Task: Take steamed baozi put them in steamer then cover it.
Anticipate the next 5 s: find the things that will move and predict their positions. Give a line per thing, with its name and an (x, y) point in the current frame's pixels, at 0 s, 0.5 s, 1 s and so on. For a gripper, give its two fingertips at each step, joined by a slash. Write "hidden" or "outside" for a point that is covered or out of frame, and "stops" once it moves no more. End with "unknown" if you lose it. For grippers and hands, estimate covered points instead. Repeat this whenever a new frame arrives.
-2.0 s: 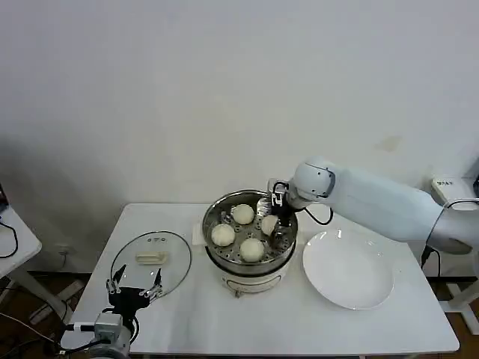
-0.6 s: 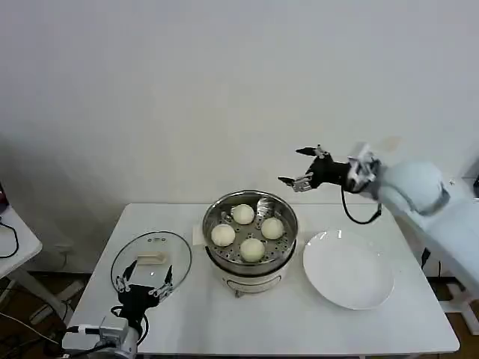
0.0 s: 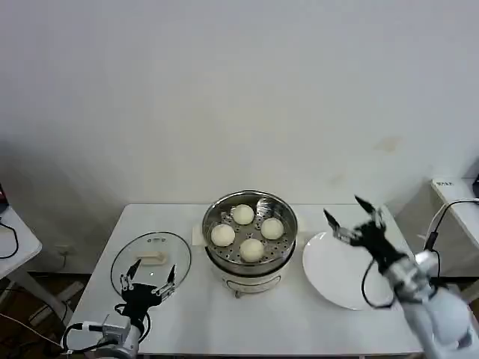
glass lid with cream handle: (151, 266) (151, 266) (151, 266) (151, 266) (151, 266) (151, 266) (151, 266) (151, 266) (151, 265) (152, 263) (142, 259)
robot's left gripper: (144, 255)/(174, 260) (141, 257)/(171, 261) (135, 249)/(164, 258) (146, 245)/(161, 260) (152, 249)/(160, 265) (149, 244)/(155, 260) (147, 237)/(153, 253) (148, 231)/(155, 247) (150, 239)/(151, 241) (153, 240)/(153, 240) (146, 237)/(146, 237)
robot's right gripper: (329, 208)/(356, 198) (346, 265)/(374, 261) (340, 276)/(368, 272) (341, 276)/(369, 272) (338, 279)/(366, 275) (337, 281)/(364, 276) (336, 283)/(363, 278) (336, 285)/(363, 280) (337, 287)/(364, 282) (344, 290)/(371, 285) (346, 285)/(373, 281)

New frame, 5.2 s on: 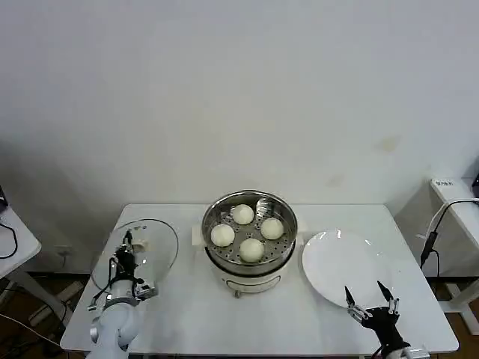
glass lid with cream handle: (135, 257) (123, 236) (171, 221) (215, 214) (240, 217) (246, 222) (249, 226) stops
robot's left gripper: (135, 232)/(135, 232) (121, 210)/(121, 210) (169, 193)/(169, 193) (219, 187)/(219, 187) (246, 190)/(246, 190) (251, 195)/(251, 195) (254, 200)/(254, 200) (253, 201)/(253, 201) (253, 201)/(253, 201) (253, 201)/(253, 201) (252, 190)/(253, 210)
robot's right gripper: (348, 282)/(375, 278) (348, 282)/(375, 278) (353, 280)/(382, 277) (355, 275)/(384, 273) (356, 271)/(386, 269) (353, 268)/(383, 266) stops

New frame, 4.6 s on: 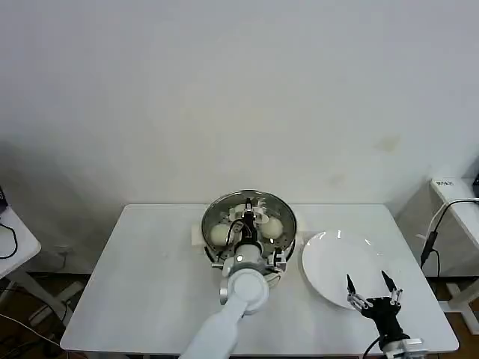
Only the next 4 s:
robot's left gripper: (253, 199)/(253, 202) (252, 190)/(253, 210) (252, 195)/(254, 215) (244, 201)/(249, 221) (212, 199)/(225, 219) (161, 227)/(188, 242) (137, 255)/(167, 264) (135, 263)/(165, 271) (136, 267)/(165, 274)
robot's right gripper: (350, 270)/(379, 267) (351, 270)/(380, 267) (355, 271)/(384, 268) (358, 272)/(387, 269) (351, 271)/(380, 268) (347, 276)/(374, 274) (344, 283)/(371, 281) (342, 283)/(369, 282) (340, 284)/(367, 282)

